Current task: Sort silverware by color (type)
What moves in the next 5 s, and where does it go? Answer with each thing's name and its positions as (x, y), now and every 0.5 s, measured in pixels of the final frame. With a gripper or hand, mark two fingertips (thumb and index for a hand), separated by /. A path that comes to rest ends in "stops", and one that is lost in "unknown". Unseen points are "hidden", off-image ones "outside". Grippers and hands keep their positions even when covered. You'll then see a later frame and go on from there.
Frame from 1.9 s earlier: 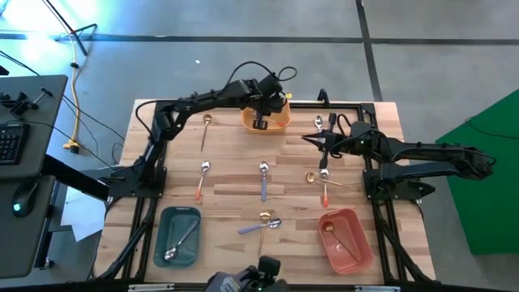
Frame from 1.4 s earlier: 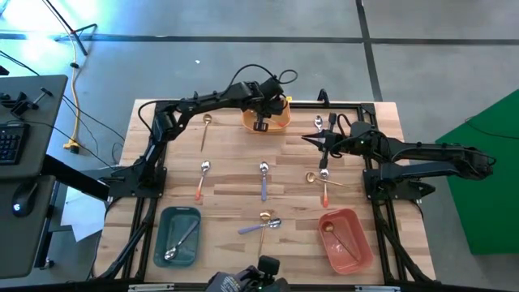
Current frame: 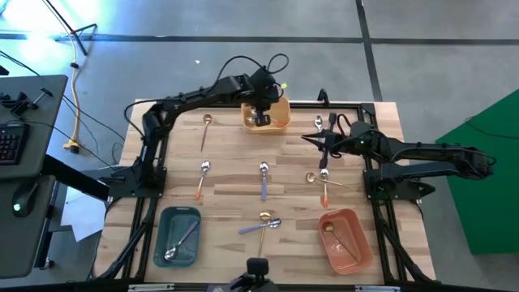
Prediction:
gold spoon: (326, 181) (326, 181) (326, 181) (326, 181) (326, 181) (326, 181) (326, 181) (326, 181) (326, 181) (324, 181) (317, 187)
robot's left gripper: (269, 105)/(269, 106) (260, 117)/(260, 117) (252, 142)/(252, 142) (247, 153)/(247, 153) (241, 152)/(241, 152) stops
robot's right gripper: (302, 135)/(302, 135) (299, 134)/(299, 134) (303, 148)/(303, 148) (303, 161)/(303, 161) (296, 169)/(297, 168) (282, 187)/(286, 178) (310, 190)/(314, 180) (319, 182)/(321, 174) (318, 183)/(320, 176) (318, 182)/(319, 179) (304, 181)/(304, 181)

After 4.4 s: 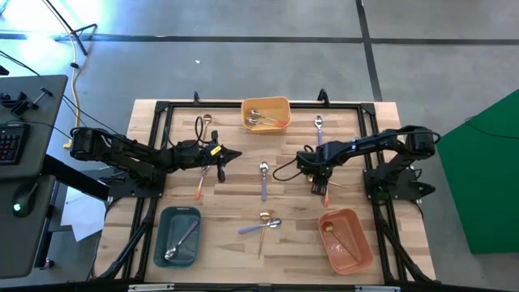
gold spoon: (326, 181) (316, 179) (321, 218) (330, 225) (339, 233) (346, 238) stops
gloved human hand: outside outside outside outside outside outside outside outside (485, 174)/(476, 173) (469, 94)/(460, 93) (467, 25)/(458, 26)
robot's left gripper: (242, 153)/(242, 153) (242, 153)/(242, 153) (242, 151)/(242, 151) (242, 151)/(242, 151) (242, 151)/(242, 151) (246, 164)/(246, 164) (244, 194)/(244, 195) (237, 215)/(238, 221) (244, 223)/(245, 234) stops
robot's right gripper: (318, 182)/(319, 178) (307, 179)/(307, 179) (312, 214)/(313, 214) (334, 234)/(334, 234) (334, 233)/(335, 232) (333, 215)/(335, 212) (295, 170)/(295, 170) (275, 169)/(275, 169) (263, 170)/(263, 170) (276, 171)/(276, 171) (282, 170)/(282, 170)

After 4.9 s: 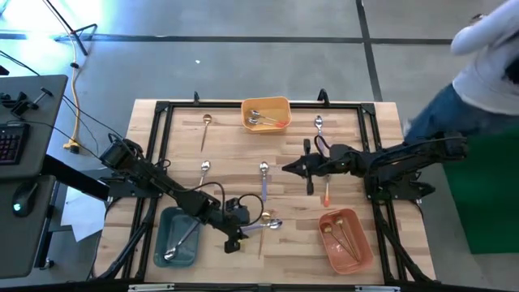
blue-handled spoon: (260, 227) (260, 227) (260, 227) (257, 219) (202, 229) (189, 230) (183, 230) stops
gloved human hand: (477, 23)/(470, 22) (440, 30)/(425, 36) (460, 10)/(447, 18) outside (498, 6)/(488, 11) outside outside outside outside outside outside
robot's left gripper: (247, 225)/(248, 237) (246, 223)/(246, 235) (244, 225)/(244, 229) (239, 220)/(239, 223) (185, 239)/(186, 241) (173, 247)/(175, 248) (166, 244)/(168, 245) (167, 242)/(175, 248) (208, 217)/(208, 218) (247, 206)/(247, 206) (244, 168)/(244, 168)
robot's right gripper: (282, 169)/(282, 169) (282, 168)/(282, 168) (282, 167)/(282, 167) (283, 167)/(283, 167) (283, 167)/(283, 167) (283, 165)/(283, 165) (283, 165)/(283, 165) (283, 165)/(283, 165) (281, 161)/(281, 161) (288, 154)/(288, 154) (311, 170)/(315, 166)

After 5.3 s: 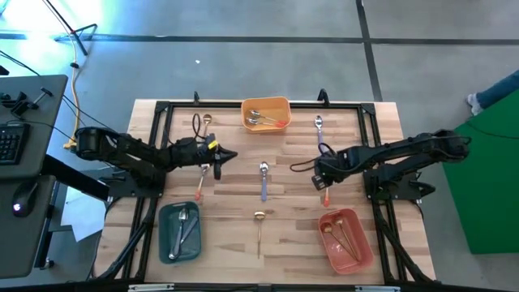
orange-handled spoon: (327, 187) (327, 187) (324, 181) (305, 150) (268, 119) stops
robot's left gripper: (238, 154)/(238, 154) (232, 143)/(232, 143) (232, 143)/(232, 143) (229, 137)/(229, 137) (227, 134)/(227, 134) (226, 133)/(226, 133) (226, 134)/(226, 134) (226, 135)/(226, 135) (227, 141)/(227, 141) stops
robot's right gripper: (324, 180)/(330, 177) (325, 176)/(332, 175) (322, 179)/(326, 178) (296, 138)/(296, 138) (266, 106)/(266, 106) (263, 118)/(263, 118) (265, 119)/(264, 114) (265, 136)/(265, 136) (272, 179)/(272, 179) (265, 214)/(266, 213) (256, 225)/(262, 222)

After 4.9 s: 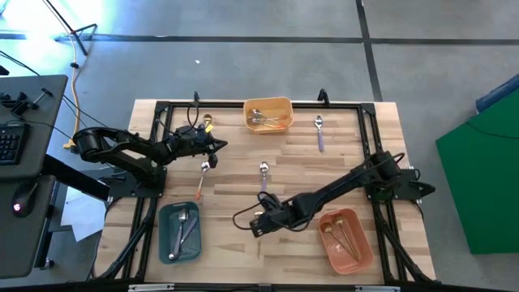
gold spoon: (259, 232) (261, 232) (267, 225) (311, 234) (338, 243) stops
blue-handled spoon: (264, 181) (264, 181) (264, 181) (264, 181) (264, 181) (264, 181) (264, 181) (264, 181) (263, 179) (262, 177) (262, 167)
robot's right gripper: (258, 225)/(264, 222) (257, 220)/(262, 218) (259, 217)/(260, 216) (301, 215)/(301, 215) (333, 235)/(333, 235) (334, 228)/(335, 227) (317, 206)/(324, 202) (267, 173)/(273, 169) (260, 175)/(268, 172) (260, 173)/(261, 173) (259, 164)/(259, 164)

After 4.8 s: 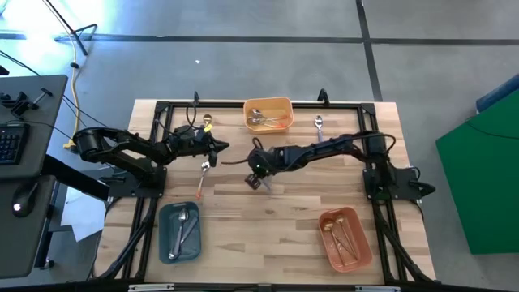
blue-handled spoon: (262, 175) (261, 156) (268, 141) (267, 144) (266, 148) (244, 170) (221, 193) (208, 207) hidden hidden hidden
robot's left gripper: (229, 144)/(229, 144) (233, 148)/(233, 148) (255, 156)/(255, 160) (266, 152)/(267, 160) (272, 158)/(272, 158) (261, 161)/(261, 162) (231, 193)/(231, 193) (194, 244)/(194, 245) (182, 239)/(183, 240) (176, 237)/(177, 237) (173, 236)/(174, 236)
robot's right gripper: (253, 170)/(253, 169) (256, 152)/(256, 152) (267, 138)/(267, 138) (267, 142)/(267, 142) (265, 144)/(265, 144) (264, 146)/(265, 139) (267, 133)/(269, 129) (269, 128)/(269, 128) stops

